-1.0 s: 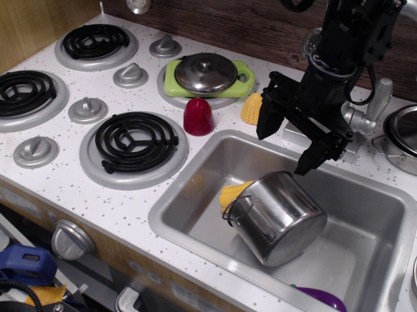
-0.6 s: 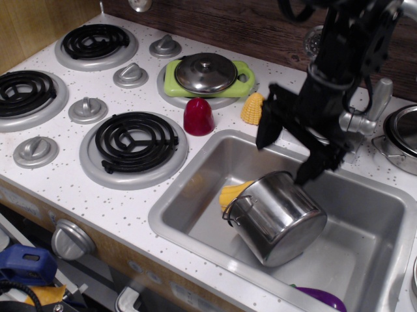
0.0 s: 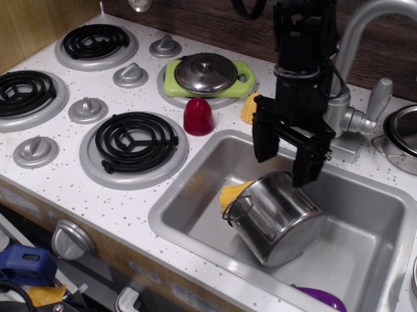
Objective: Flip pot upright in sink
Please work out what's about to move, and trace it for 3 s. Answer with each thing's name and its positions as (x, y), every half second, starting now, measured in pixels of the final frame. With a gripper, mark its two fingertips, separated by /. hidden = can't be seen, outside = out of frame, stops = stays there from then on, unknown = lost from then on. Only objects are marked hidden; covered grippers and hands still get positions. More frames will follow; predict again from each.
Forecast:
yellow toy food: (242, 196) (242, 196) (242, 196) (242, 196) (241, 196) (240, 191) (239, 183)
black robot gripper: (261, 161)/(298, 186) (252, 160)/(288, 175) (259, 168)/(294, 178) (266, 176)/(301, 183) (275, 186)/(314, 193) (281, 195)/(318, 203) (285, 203)/(317, 214)

